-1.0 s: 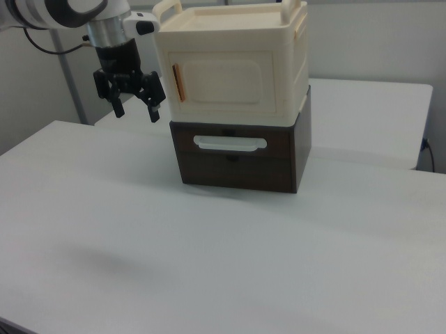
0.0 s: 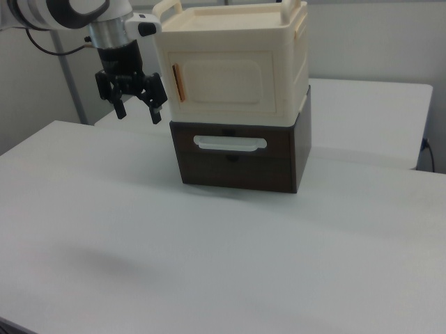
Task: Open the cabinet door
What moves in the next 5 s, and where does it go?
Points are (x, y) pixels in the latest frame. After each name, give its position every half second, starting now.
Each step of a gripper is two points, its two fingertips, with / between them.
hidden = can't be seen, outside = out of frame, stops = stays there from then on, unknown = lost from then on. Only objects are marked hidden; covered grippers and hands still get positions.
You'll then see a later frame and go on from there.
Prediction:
gripper: (157, 122)/(125, 118) (162, 122)/(130, 117) (170, 114)/(135, 113) (180, 109)/(145, 112) (179, 105)/(144, 110) (189, 88)/(156, 96) (190, 77)/(170, 76) (186, 70)/(171, 68) (182, 70)/(166, 68) (183, 73)/(169, 71) (179, 71)/(174, 71)

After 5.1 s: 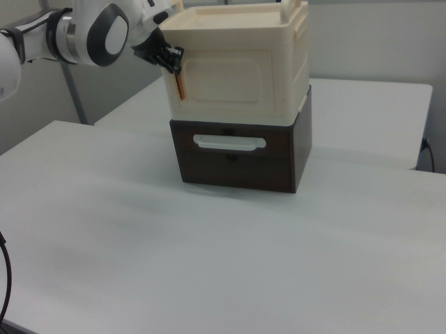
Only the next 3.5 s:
cream cabinet door with copper handle: (223, 81) (222, 85) (223, 89) (234, 94) (256, 98) (279, 103) (292, 105) (295, 104)
gripper: (179, 71)/(174, 71) (177, 74)/(173, 74) (174, 86)/(170, 85) (202, 106)/(180, 104) (261, 131)/(225, 124) (218, 114)/(184, 104) (156, 115)/(125, 107) (166, 130)/(134, 124)

